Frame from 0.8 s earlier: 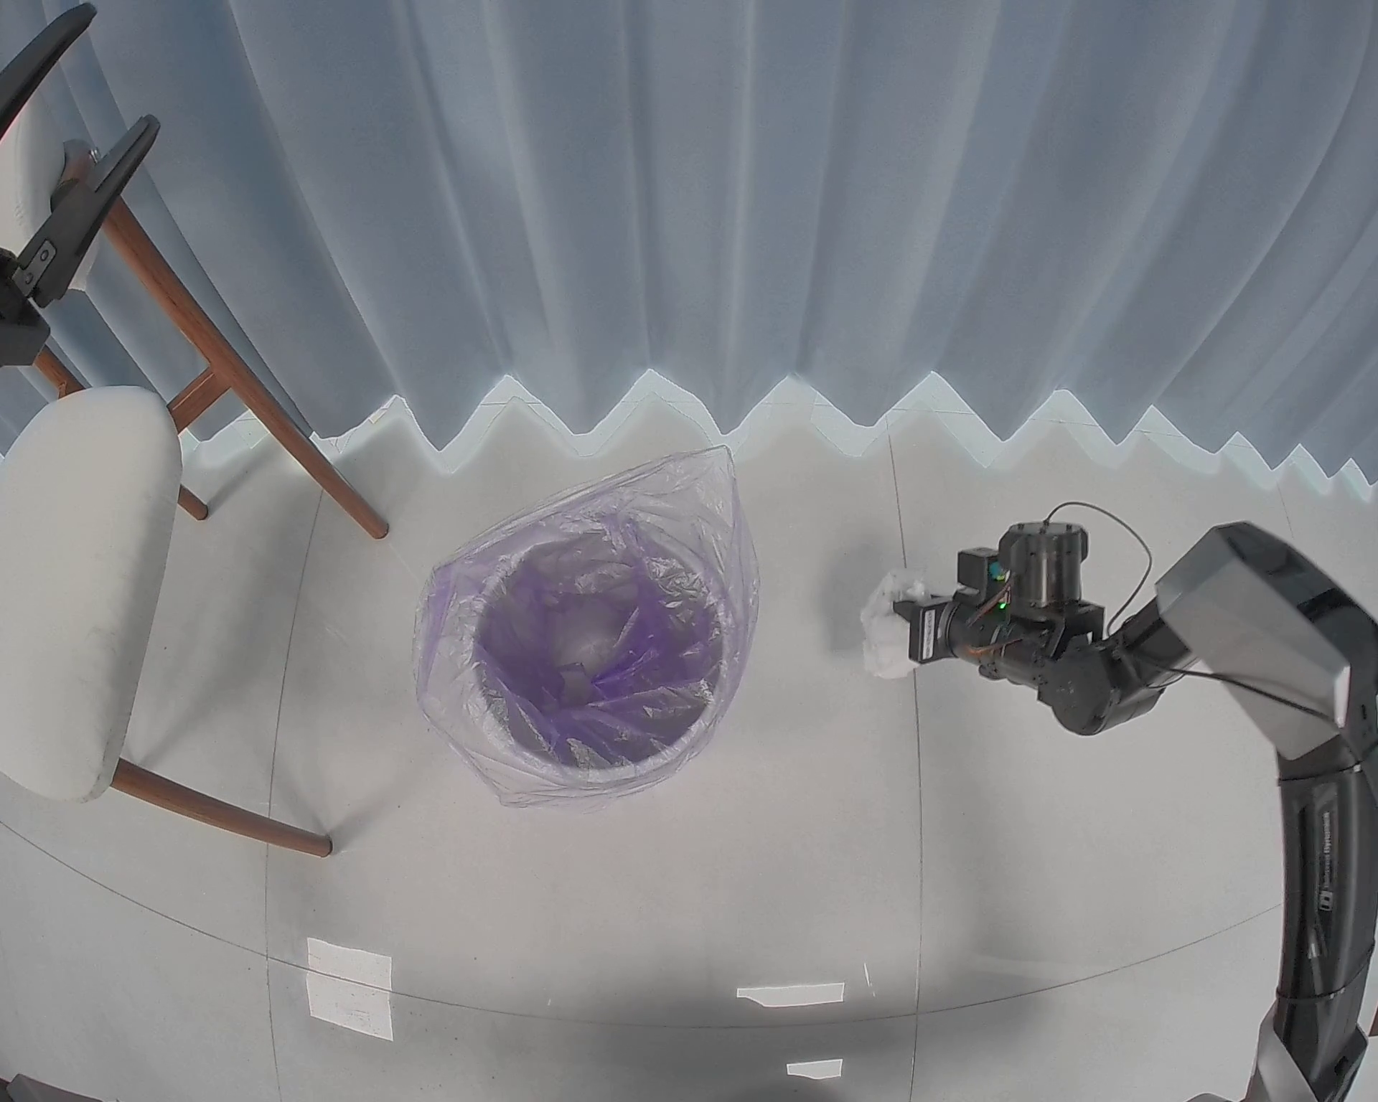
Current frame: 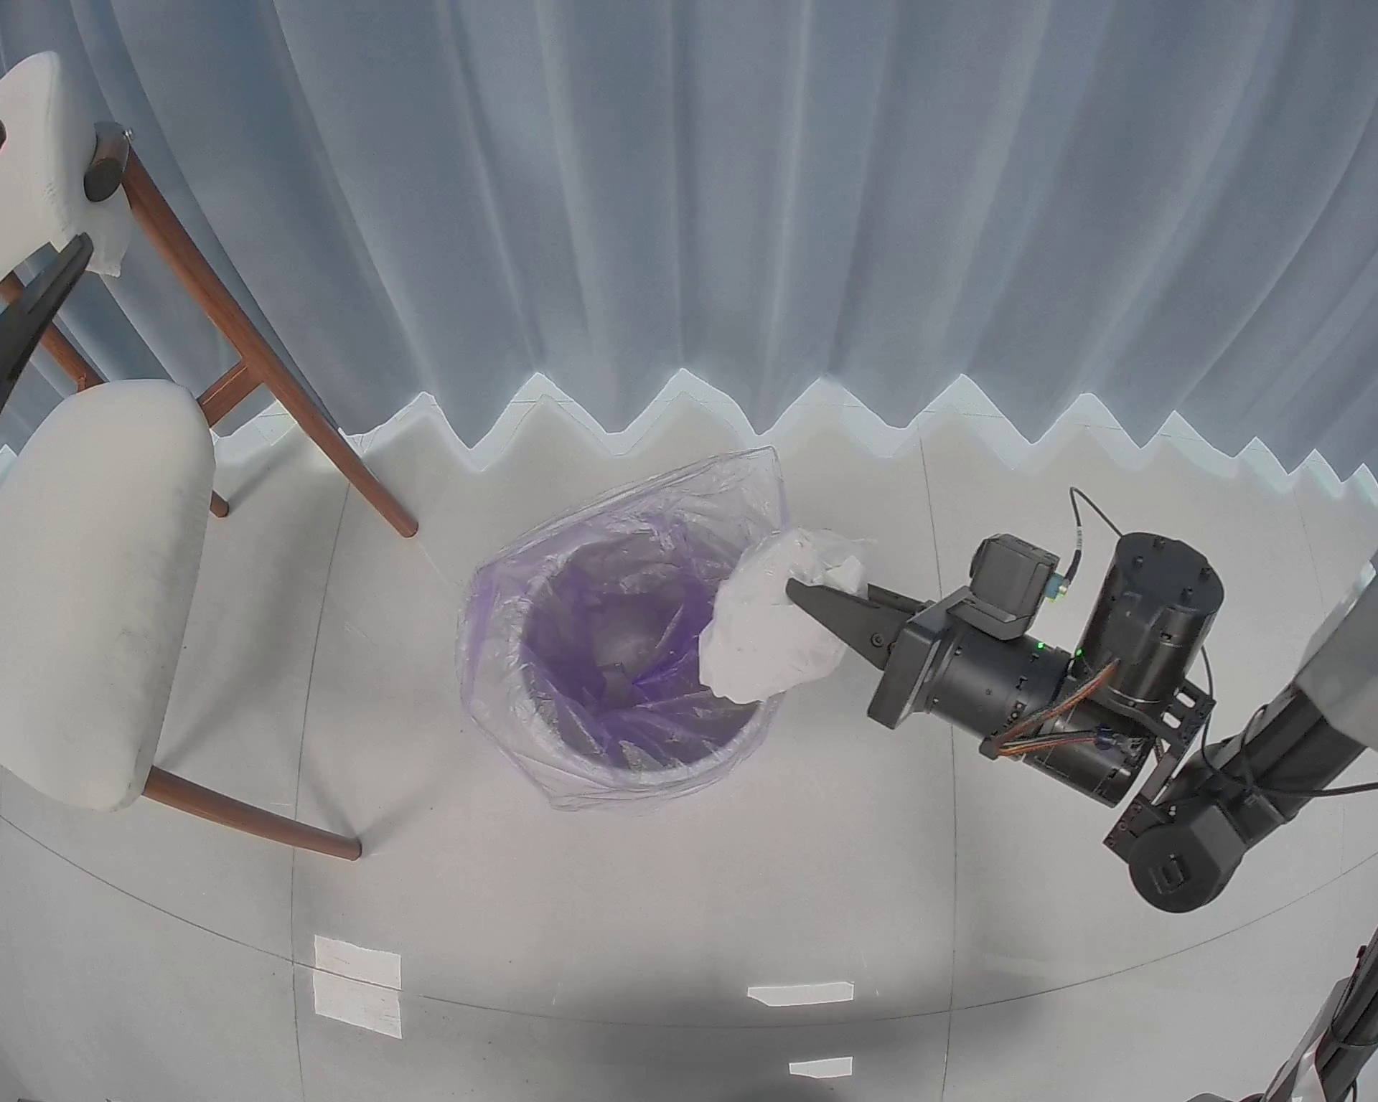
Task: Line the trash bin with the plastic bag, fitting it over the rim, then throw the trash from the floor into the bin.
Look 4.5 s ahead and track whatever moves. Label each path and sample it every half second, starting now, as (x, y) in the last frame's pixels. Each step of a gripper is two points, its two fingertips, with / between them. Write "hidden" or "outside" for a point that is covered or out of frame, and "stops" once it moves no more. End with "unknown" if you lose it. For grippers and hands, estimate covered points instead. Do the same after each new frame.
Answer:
crumpled white paper: (779, 616) (751, 570) (764, 609) (736, 653) (712, 691) (707, 702) (702, 712) stops
robot's left gripper: (75, 233)/outside (111, 207)/(98, 90) (175, 221)/(196, 107) (194, 242)/(217, 132) (197, 245)/(223, 136) (185, 238)/(210, 135) (106, 387)/(156, 333) outside/(30, 591) (38, 884)/(139, 926) (91, 923)/(192, 987)
robot's right gripper: (802, 589)/(812, 585) (763, 552)/(776, 547) (772, 603)/(784, 598) (727, 634)/(739, 629) (677, 685)/(761, 647) (728, 592)/(821, 556) (1038, 565)/(1116, 541) (1255, 706)/(1314, 668) (1320, 878)/outside (1304, 915)/(1376, 869)

